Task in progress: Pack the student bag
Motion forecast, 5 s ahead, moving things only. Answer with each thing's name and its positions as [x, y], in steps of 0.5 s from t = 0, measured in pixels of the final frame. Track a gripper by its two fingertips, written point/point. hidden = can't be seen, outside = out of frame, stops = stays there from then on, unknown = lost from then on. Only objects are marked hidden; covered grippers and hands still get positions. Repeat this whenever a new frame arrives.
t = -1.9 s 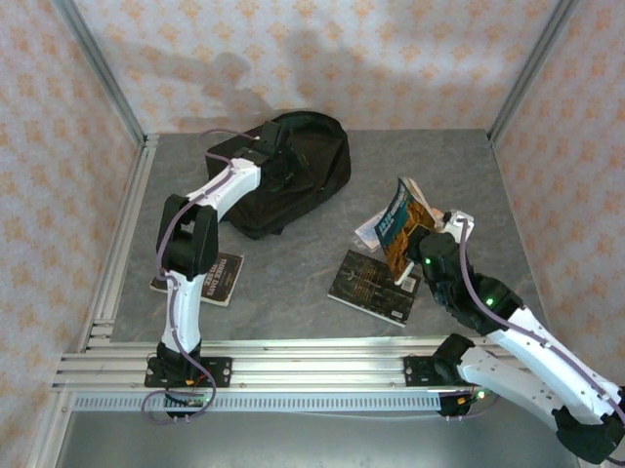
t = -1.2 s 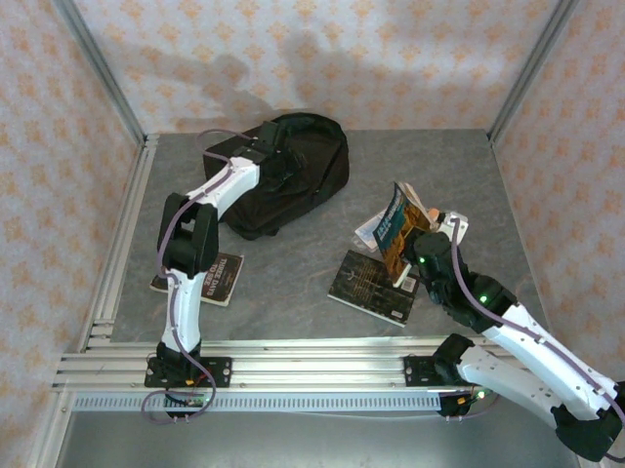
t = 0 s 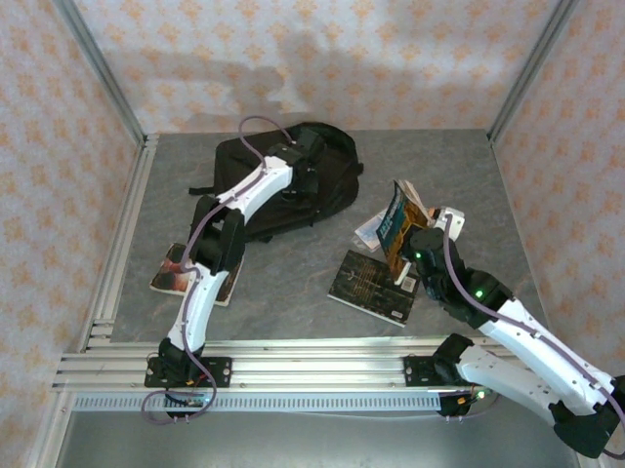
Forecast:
black backpack: [285, 182] [280, 205] [280, 205] [280, 205] [280, 205] [280, 205] [281, 202] [280, 203] [286, 204] [293, 204] [302, 213]
blue and orange book: [401, 229] [406, 220] [402, 219] [405, 217] [403, 217] [402, 218] [392, 201] [387, 192] [386, 190] stops
robot's left gripper: [300, 189]/[302, 189] [273, 198]/[281, 199] [320, 186]/[342, 192] [322, 201]/[343, 209] [268, 182]/[291, 189] [276, 194]/[289, 198] [277, 180]/[277, 180] [272, 171]/[272, 171] [282, 170]/[282, 170] [291, 164]/[291, 164] [307, 178]/[309, 178]
robot's right gripper: [416, 227]/[419, 228] [419, 218]/[422, 219] [415, 216]/[418, 217] [418, 215]/[422, 216] [416, 215]/[420, 216] [415, 216]/[419, 217] [406, 198]/[410, 199] [399, 181]/[402, 182] [412, 167]/[415, 169] [424, 172]/[427, 174] [391, 178]/[393, 181]

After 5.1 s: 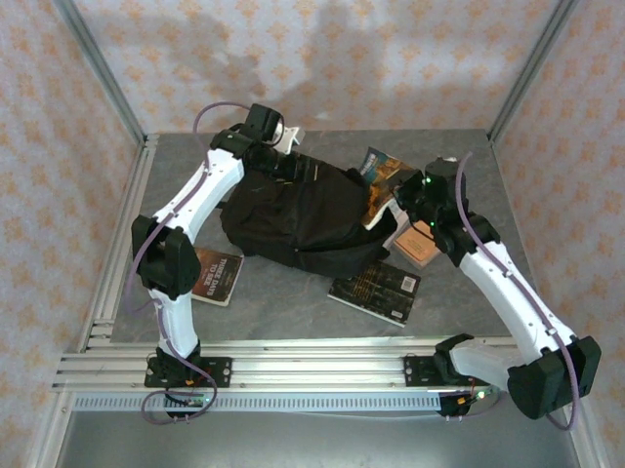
black backpack: [305, 215] [305, 215] [305, 215] [304, 215] [301, 213] [300, 212] [298, 210] [292, 206] [284, 202] stops
blue and orange book: [384, 187] [382, 186] [382, 186] [381, 191] [373, 203] [351, 204] [328, 203] hidden [298, 204] [306, 206] [307, 207]
robot's left gripper: [302, 177]/[314, 176] [321, 172]/[348, 174] [338, 194]/[363, 194] [352, 194]/[352, 194] [312, 167]/[312, 167] [313, 167]/[313, 167] [314, 157]/[314, 157] [314, 156]/[314, 156] [298, 145]/[298, 145] [298, 165]/[298, 165] [311, 181]/[311, 181]
robot's right gripper: [392, 177]/[393, 180] [390, 176]/[390, 179] [389, 176]/[390, 178] [393, 181]/[394, 183] [392, 198]/[394, 201] [373, 194]/[373, 197] [348, 197]/[348, 199] [303, 184]/[304, 188] [306, 181]/[328, 198] [355, 180]/[383, 193] [392, 192]/[417, 209]

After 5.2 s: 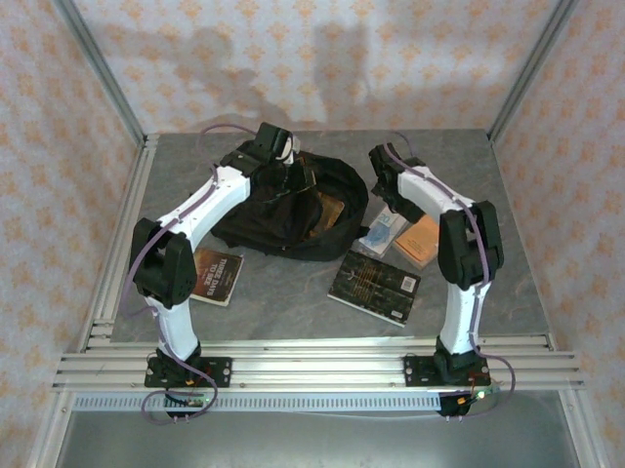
clear plastic stationery case: [390, 224] [390, 224] [391, 227] [394, 230] [396, 229] [391, 223] [385, 220] [382, 221] [382, 220] [364, 215] [341, 231]
robot's left gripper: [312, 183]/[312, 183] [314, 183]/[314, 183] [314, 183]/[314, 183] [316, 187]/[316, 187] [328, 203]/[329, 203] [319, 206]/[340, 206] [345, 214]/[368, 224] [366, 225]/[383, 235] [371, 229]/[371, 229] [343, 231]/[343, 231] [318, 244]/[318, 244]
robot's right gripper: [389, 194]/[415, 213] [384, 205]/[408, 222] [386, 207]/[402, 218] [396, 212]/[406, 219] [403, 216]/[403, 216] [407, 200]/[407, 200] [401, 199]/[401, 199] [394, 200]/[394, 200] [394, 200]/[394, 200] [387, 175]/[414, 197] [364, 196]/[393, 189]

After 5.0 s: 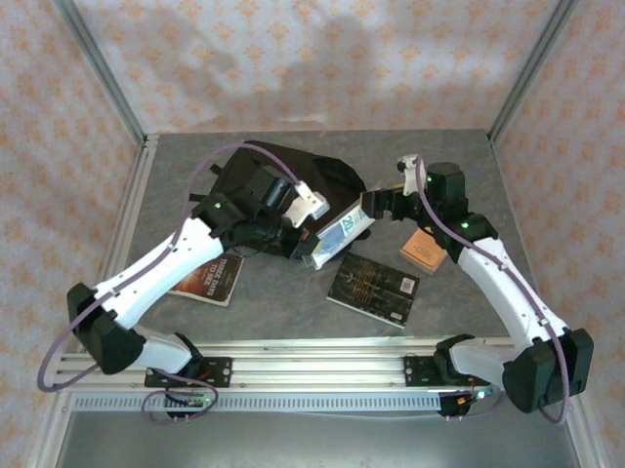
clear plastic stationery case: [341, 231] [342, 222] [344, 212] [355, 205] [379, 201] [408, 199] [425, 210] [431, 218] [422, 214] [417, 202] [415, 197]
robot's left gripper: [319, 244]/[319, 244] [313, 238]/[313, 238] [319, 232]/[319, 232] [315, 228]/[315, 228] [301, 223]/[311, 223] [285, 185]/[305, 186] [317, 190]/[339, 197] [273, 179]/[294, 184] [286, 187]/[286, 187] [277, 157]/[277, 157] [278, 184]/[300, 188]
robot's right gripper: [364, 196]/[394, 189] [363, 185]/[388, 182] [374, 162]/[390, 172] [361, 168]/[364, 174] [377, 169]/[377, 169] [445, 190]/[445, 190] [469, 209]/[469, 210] [465, 211]/[466, 212] [455, 208]/[455, 208] [453, 187]/[453, 188] [449, 187]/[450, 188]

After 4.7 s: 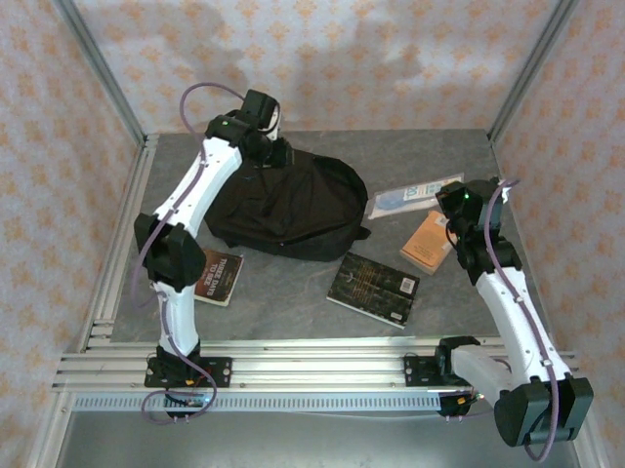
black backpack: [287, 204] [287, 203] [286, 202] [293, 205] [302, 209] [304, 210] [304, 210] [303, 210] [300, 209] [297, 208] [295, 207]
blue and orange book: hidden hidden [305, 208] [313, 211] [323, 216] [325, 216] [325, 216] [325, 216] [325, 217] [319, 216] [311, 214]
clear plastic stationery case: [416, 196] [414, 197] [412, 199] [400, 191] [386, 180] [380, 181] [377, 183] [375, 189] [362, 201] [343, 208] hidden
black book: [373, 290] [373, 290] [373, 290] [377, 294] [382, 300] stops
robot's left gripper: [278, 161]/[287, 160] [284, 193]/[294, 196] [286, 178]/[286, 178] [292, 170]/[293, 170] [308, 180]/[327, 182] [313, 179]/[336, 182] [318, 170]/[342, 172] [339, 183]/[339, 183] [308, 159]/[308, 159] [310, 158]/[311, 158] [308, 152]/[309, 152]
robot's right gripper: [450, 187]/[451, 187] [449, 189]/[449, 189] [446, 190]/[446, 190] [441, 182]/[442, 182] [416, 171]/[417, 172] [414, 174]/[414, 174] [410, 174]/[410, 175] [409, 176]/[409, 176] [406, 189]/[406, 190] [351, 189]/[352, 190] [300, 190]/[318, 208]

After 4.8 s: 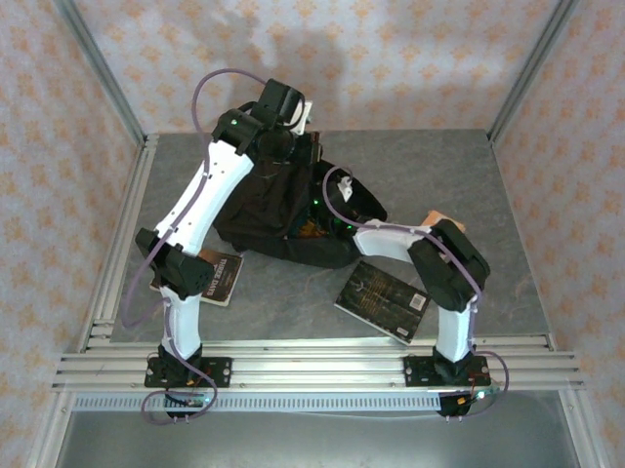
robot's left gripper: [314, 154]/[314, 154] [311, 156]/[311, 156] [312, 169]/[312, 169] [346, 206]/[346, 206] [345, 209]/[345, 209] [343, 208]/[343, 208] [336, 202]/[336, 202] [315, 181]/[325, 181] [393, 221]/[411, 227] [390, 241]/[406, 244] [403, 248]/[412, 248]
robot's right gripper: [301, 188]/[312, 202] [307, 190]/[332, 204] [329, 193]/[357, 203] [412, 199]/[444, 216] [424, 224]/[451, 243] [422, 229]/[445, 247] [418, 227]/[441, 244] [414, 235]/[436, 253] [440, 235]/[456, 259] [437, 239]/[448, 262] [436, 238]/[444, 256]

